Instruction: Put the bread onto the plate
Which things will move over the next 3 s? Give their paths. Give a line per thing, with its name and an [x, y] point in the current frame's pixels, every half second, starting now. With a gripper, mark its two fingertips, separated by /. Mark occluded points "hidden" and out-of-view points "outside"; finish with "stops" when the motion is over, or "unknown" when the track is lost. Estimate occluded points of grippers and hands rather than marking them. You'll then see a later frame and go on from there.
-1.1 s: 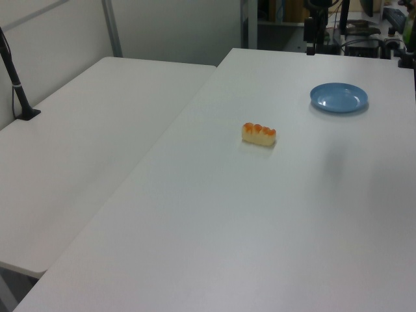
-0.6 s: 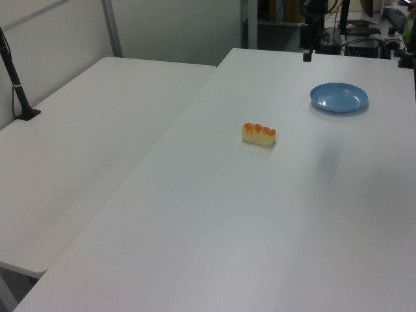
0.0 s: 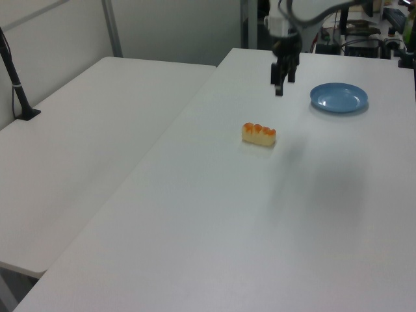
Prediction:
bread loaf: [259, 135] [258, 135] [259, 129] [291, 99] [318, 92] [333, 97] [338, 98]
gripper: [291, 82]/[279, 95] [267, 129]/[255, 143] [258, 131]/[252, 138] [292, 100]/[290, 106] [320, 92]/[319, 98] [333, 88]/[331, 97] [329, 71]/[322, 85]

